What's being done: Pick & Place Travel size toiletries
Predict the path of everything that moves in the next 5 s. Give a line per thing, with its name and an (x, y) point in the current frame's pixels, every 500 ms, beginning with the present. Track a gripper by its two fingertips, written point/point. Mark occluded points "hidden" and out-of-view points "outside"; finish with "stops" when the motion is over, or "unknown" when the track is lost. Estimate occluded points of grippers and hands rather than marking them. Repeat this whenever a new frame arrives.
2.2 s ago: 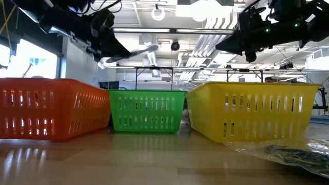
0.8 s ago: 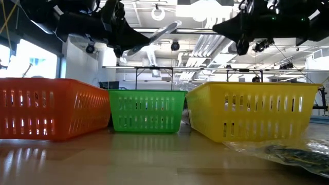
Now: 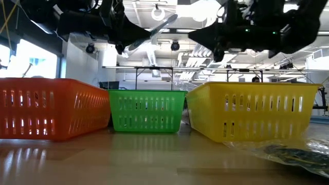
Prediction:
wrapped teal toothbrush: (151, 35) (151, 36) (151, 36) (151, 36) (151, 36) (151, 36) (151, 38) (162, 40) (180, 43) (224, 38) (228, 56)
robot's left gripper: (151, 37)/(151, 35) (151, 37)/(151, 36) (151, 38)/(151, 37) (151, 38)/(151, 37) (151, 40)/(151, 39) (151, 40)/(151, 39) (151, 40)/(151, 39) (149, 44)/(149, 37) (142, 37)/(141, 30) (141, 41)/(139, 35) (139, 44)/(138, 38)
robot's right gripper: (188, 35)/(188, 35) (170, 41)/(171, 42) (168, 32)/(168, 43) (161, 22)/(162, 32) (161, 26)/(162, 29) (161, 27)/(161, 28) (161, 28)/(161, 28) (163, 34)/(163, 35) (187, 28)/(187, 29) (219, 16)/(219, 17) (223, 45)/(222, 46)

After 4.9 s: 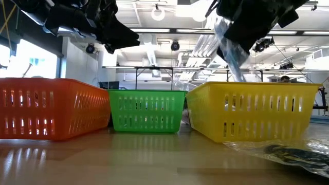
wrapped teal toothbrush: (230, 53) (218, 69) hidden hidden hidden hidden hidden hidden hidden hidden hidden
robot's left gripper: (140, 43)/(139, 37) (138, 48)/(137, 42) (138, 47)/(137, 42) (138, 47)/(137, 42) (138, 48)/(137, 42) (137, 51)/(138, 47) (137, 51)/(138, 48) (133, 50)/(137, 48) (123, 53)/(129, 53) (121, 73)/(127, 74) (115, 87)/(122, 87)
robot's right gripper: (225, 38)/(224, 40) (213, 54)/(212, 60) (229, 41)/(224, 57) (208, 31)/(207, 37) (204, 38)/(204, 41) (214, 42)/(214, 42) (227, 46)/(227, 46) (229, 33)/(229, 33) (228, 39)/(228, 39) stops

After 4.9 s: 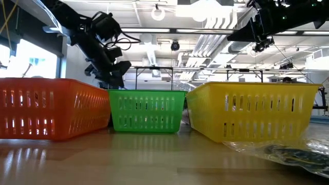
wrapped blue and white toothbrush: hidden hidden hidden hidden hidden hidden hidden hidden (137, 69) (144, 59) (151, 50)
robot's left gripper: (117, 85)/(123, 86) (97, 98)/(106, 98) (94, 103)/(103, 103) (97, 108)/(105, 108) (96, 111)/(104, 112) (99, 112)/(101, 112) (106, 110)/(107, 110) (115, 91)/(117, 90) (140, 67)/(141, 67) (150, 53)/(151, 52) (152, 45)/(152, 44)
robot's right gripper: (228, 39)/(228, 39) (226, 43)/(226, 43) (225, 44)/(225, 44) (225, 43)/(225, 43) (225, 44)/(225, 44) (225, 43)/(225, 44) (225, 44)/(225, 44) (225, 44)/(225, 44) (225, 44)/(225, 44) (221, 36)/(221, 37) (200, 38)/(200, 38)

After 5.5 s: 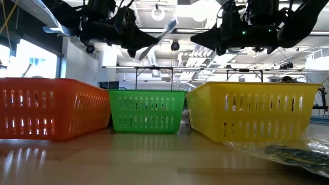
wrapped blue and white toothbrush: (157, 41) (159, 36) (159, 36) (160, 39) stops
robot's left gripper: (158, 42)/(158, 41) (161, 37)/(160, 36) (161, 37)/(160, 36) (161, 40)/(161, 39) (164, 36)/(163, 36) (164, 38)/(163, 37) (163, 39)/(163, 38) (163, 39)/(163, 38) (163, 39)/(163, 38) (163, 40)/(163, 39) (163, 46)/(162, 42)
robot's right gripper: (191, 39)/(191, 39) (190, 35)/(190, 35) (190, 31)/(190, 37) (190, 27)/(189, 34) (186, 25)/(186, 32) (164, 25)/(165, 32) (164, 27)/(164, 30) (164, 28)/(164, 29) stops

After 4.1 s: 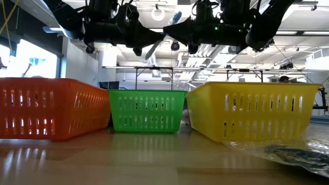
wrapped blue and white toothbrush: (162, 36) (162, 38) (167, 38) (190, 33) (213, 28) (227, 37) (228, 43) (225, 49) (229, 67) (231, 81) (232, 87)
robot's left gripper: (163, 39)/(163, 38) (163, 41)/(163, 40) (162, 44)/(161, 40) (155, 40)/(154, 35) (154, 43)/(153, 38) (153, 44)/(152, 39) (150, 52)/(149, 47) (149, 53)/(148, 48) (149, 55)/(148, 49) stops
robot's right gripper: (164, 30)/(164, 30) (164, 30)/(164, 31) (164, 31)/(164, 31) (174, 30)/(174, 31) (204, 21)/(204, 22) (221, 28)/(221, 29) (223, 30)/(223, 31) (212, 39)/(212, 41) (221, 64)/(220, 67) (234, 37)/(230, 52) (237, 21)/(233, 29)

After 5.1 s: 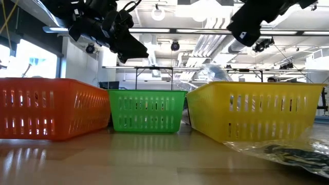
robot's left gripper: (148, 56)/(147, 51) (148, 56)/(147, 51) (147, 60)/(148, 57) (137, 67)/(141, 67) (128, 79)/(133, 78) (129, 84)/(135, 84) (131, 97)/(137, 97) (122, 105)/(128, 106) (120, 108)/(126, 110) stops
robot's right gripper: (232, 21)/(229, 28) (216, 39)/(216, 43) (213, 47)/(213, 49) (213, 53)/(214, 54) (214, 54)/(214, 55) (211, 50)/(212, 52) (214, 55)/(215, 56) stops

